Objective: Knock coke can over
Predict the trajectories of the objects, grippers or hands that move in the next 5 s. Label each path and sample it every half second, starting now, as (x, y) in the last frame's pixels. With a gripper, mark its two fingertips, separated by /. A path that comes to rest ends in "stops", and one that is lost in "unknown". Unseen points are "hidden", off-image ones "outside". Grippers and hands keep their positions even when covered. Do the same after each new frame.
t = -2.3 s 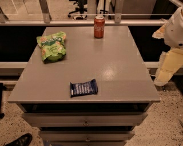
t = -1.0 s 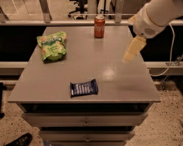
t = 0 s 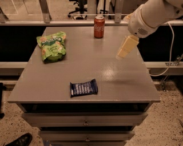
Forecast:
red coke can: (99, 27) (99, 27) (99, 27) (99, 27) (99, 27) (99, 27) (99, 27) (100, 26) (102, 25) (106, 29) (112, 32)
robot gripper: (118, 58)/(124, 19) (111, 52)/(119, 18) (104, 47)/(114, 16) (97, 42)/(109, 15) (93, 38)/(105, 15) (89, 35)/(101, 17) (89, 31)/(98, 20) (92, 28)/(98, 22) (96, 27)/(101, 21) (100, 32)/(105, 24) (107, 38)/(110, 27)

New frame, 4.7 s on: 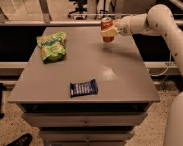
red coke can: (107, 30) (114, 34) (120, 36) (115, 41) (107, 45) (102, 49) (98, 54) (93, 53) (93, 53) (95, 54) (99, 56)
robot gripper: (102, 34)/(106, 25) (109, 40)/(112, 28) (116, 44)/(116, 30) (114, 49)/(111, 35) (109, 52)/(101, 40) (105, 57)/(94, 44) (103, 62)/(89, 49) (110, 62)/(84, 44) (115, 68)/(88, 43) (119, 76)/(95, 44) (122, 78)/(99, 44)

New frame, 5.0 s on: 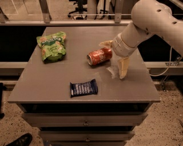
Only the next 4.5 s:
red coke can: (99, 56) (100, 57) (99, 56) (97, 54) (95, 52) (93, 49) (90, 47) (88, 44) (86, 42) (84, 40)
robot gripper: (122, 78)/(99, 44) (122, 79)/(101, 44) (122, 79)/(102, 44) (122, 79)/(103, 43) (122, 79)/(104, 43) (123, 79)/(104, 43) (124, 77)/(111, 44) (142, 64)/(139, 44) (150, 62)/(152, 35) (152, 64)/(158, 20)

